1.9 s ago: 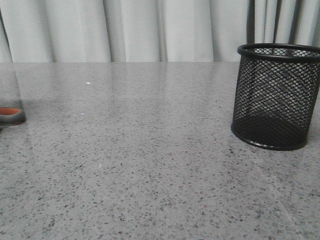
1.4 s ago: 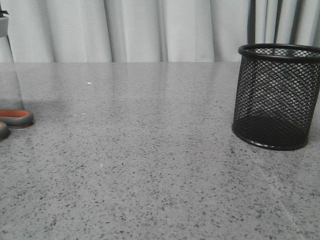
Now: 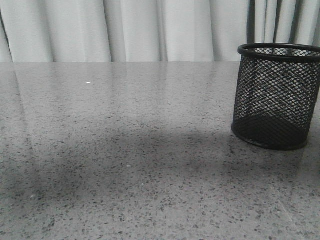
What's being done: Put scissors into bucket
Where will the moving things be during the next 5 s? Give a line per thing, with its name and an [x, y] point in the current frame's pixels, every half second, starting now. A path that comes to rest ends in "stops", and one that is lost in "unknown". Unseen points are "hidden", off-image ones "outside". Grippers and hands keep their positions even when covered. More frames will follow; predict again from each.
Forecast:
grey and orange scissors: hidden hidden hidden hidden [305, 24] [293, 64] [288, 71] stops

